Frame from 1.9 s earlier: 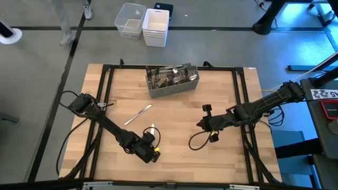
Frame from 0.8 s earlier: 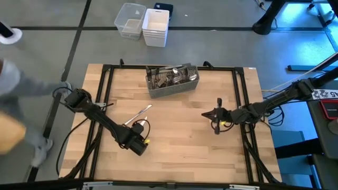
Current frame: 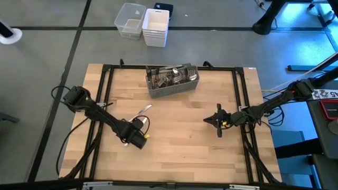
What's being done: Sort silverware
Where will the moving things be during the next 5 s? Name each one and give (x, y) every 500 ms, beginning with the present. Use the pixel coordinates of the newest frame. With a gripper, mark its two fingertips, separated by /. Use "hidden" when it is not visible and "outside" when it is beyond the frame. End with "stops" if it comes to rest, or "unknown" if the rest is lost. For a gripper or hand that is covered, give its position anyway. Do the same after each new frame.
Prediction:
silver table knife: (136, 131) (138, 132) (138, 132) (138, 132) (139, 132) (139, 131) (142, 129) (155, 118) (155, 85) (155, 70) (156, 73)
robot's left gripper: (135, 131)/(138, 134) (136, 130)/(139, 133) (136, 129)/(139, 132) (138, 130)/(141, 133) (137, 131)/(140, 133) (139, 131)/(139, 131) (141, 129)/(142, 130) (155, 119)/(156, 120) (160, 87)/(161, 88) (151, 71)/(153, 72) (154, 76)/(155, 77)
robot's right gripper: (203, 120)/(203, 120) (203, 118)/(203, 118) (205, 117)/(205, 117) (205, 117)/(205, 117) (205, 118)/(205, 117) (205, 118)/(205, 117) (205, 119)/(205, 118) (205, 119)/(205, 118) (206, 119)/(206, 119) (210, 116)/(210, 116) (213, 114)/(212, 114)

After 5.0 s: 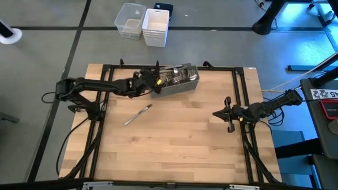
robot's left gripper: (154, 76)/(155, 77) (154, 80)/(155, 81) (150, 78)/(153, 80) (152, 87)/(155, 89) (140, 106)/(143, 109) (140, 109)/(144, 112) (139, 113)/(142, 117) (137, 111)/(140, 115) (137, 112)/(140, 115) (136, 113)/(138, 117) (138, 115)/(139, 116)

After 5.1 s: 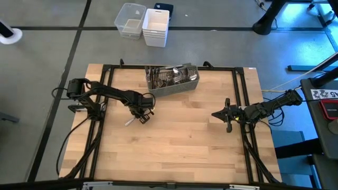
silver table knife: (139, 115) (140, 115) (146, 101) (152, 87) (158, 74) (158, 76) (158, 78) stops
robot's left gripper: (139, 115)/(139, 116) (140, 115)/(141, 116) (153, 114)/(153, 115) (170, 104)/(170, 105) (159, 76)/(160, 77) (157, 75)/(158, 76) (155, 75)/(159, 79) (138, 84)/(141, 89) (133, 92)/(134, 98) (130, 90)/(133, 95) (130, 90)/(132, 95)
robot's right gripper: (211, 115)/(211, 114) (211, 115)/(211, 114) (211, 115)/(211, 114) (211, 115)/(211, 114) (211, 115)/(211, 115) (211, 115)/(211, 114) (211, 115)/(211, 114) (213, 109)/(213, 109) (212, 109)/(212, 109) (212, 108)/(212, 108) (214, 107)/(214, 107)

